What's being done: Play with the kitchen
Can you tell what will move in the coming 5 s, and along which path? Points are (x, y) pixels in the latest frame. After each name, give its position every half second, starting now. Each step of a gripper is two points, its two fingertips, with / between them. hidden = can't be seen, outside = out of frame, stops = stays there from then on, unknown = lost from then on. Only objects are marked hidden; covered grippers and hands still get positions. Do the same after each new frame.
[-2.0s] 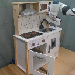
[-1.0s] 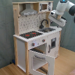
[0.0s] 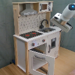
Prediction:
white robot gripper: (53, 26)/(60, 31) (53, 28)/(60, 34) (52, 30)/(60, 36) (52, 33)/(60, 38) (52, 36)/(59, 41) (53, 38)/(60, 43) (53, 39)/(60, 43) (53, 41)/(59, 45) (51, 43)/(58, 47) (50, 46)/(57, 49) (49, 48)/(55, 52)

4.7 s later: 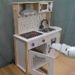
white robot gripper: (50, 46)/(56, 50) (48, 49)/(54, 52) (46, 52)/(53, 54) (45, 55)/(51, 57) (43, 57)/(50, 59) (43, 58)/(49, 61) (43, 62)/(48, 66) (44, 66)/(48, 71) (43, 70)/(46, 74) (42, 72)/(44, 74) (41, 71)/(43, 74)

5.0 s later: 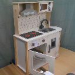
white oven door with window: (41, 65) (41, 65) (41, 65) (41, 65) (41, 65) (41, 65) (42, 64) (42, 63) (42, 61) (41, 59) (39, 58)
white robot gripper: (41, 71)/(43, 74) (41, 70)/(42, 74) (42, 68)/(42, 74) (42, 66)/(43, 73) (43, 64)/(43, 71) (45, 63)/(44, 69) (46, 60)/(45, 66) (47, 56)/(47, 63) (46, 54)/(46, 61) (45, 52)/(44, 59) (43, 50)/(43, 57)

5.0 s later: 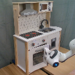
white oven door with window: (39, 58) (38, 57) (38, 57) stops
white robot gripper: (43, 50)/(43, 57) (44, 49)/(44, 56) (45, 49)/(44, 56) (45, 48)/(45, 54) (45, 48)/(46, 53) (45, 47)/(47, 52) (45, 46)/(48, 50) (45, 44)/(48, 48) (45, 45)/(49, 47) (45, 46)/(50, 47) (46, 47)/(51, 47)

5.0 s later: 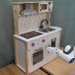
white robot gripper: (46, 47)/(51, 47) (47, 47)/(52, 46) (48, 45)/(53, 45) (48, 44)/(53, 43) (49, 42)/(54, 41) (49, 42)/(54, 40) (49, 41)/(53, 39) (48, 41)/(52, 39) (46, 42)/(50, 39) (44, 42)/(48, 39) (42, 42)/(46, 39)

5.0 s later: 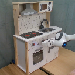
white robot gripper: (42, 42)/(46, 39) (42, 41)/(45, 40) (43, 41)/(44, 40) (43, 41)/(45, 41) (43, 40)/(45, 41) (43, 40)/(45, 41) (43, 40)/(45, 41) (43, 40)/(45, 42) (43, 40)/(44, 42) (43, 39)/(45, 43) (43, 39)/(45, 43)

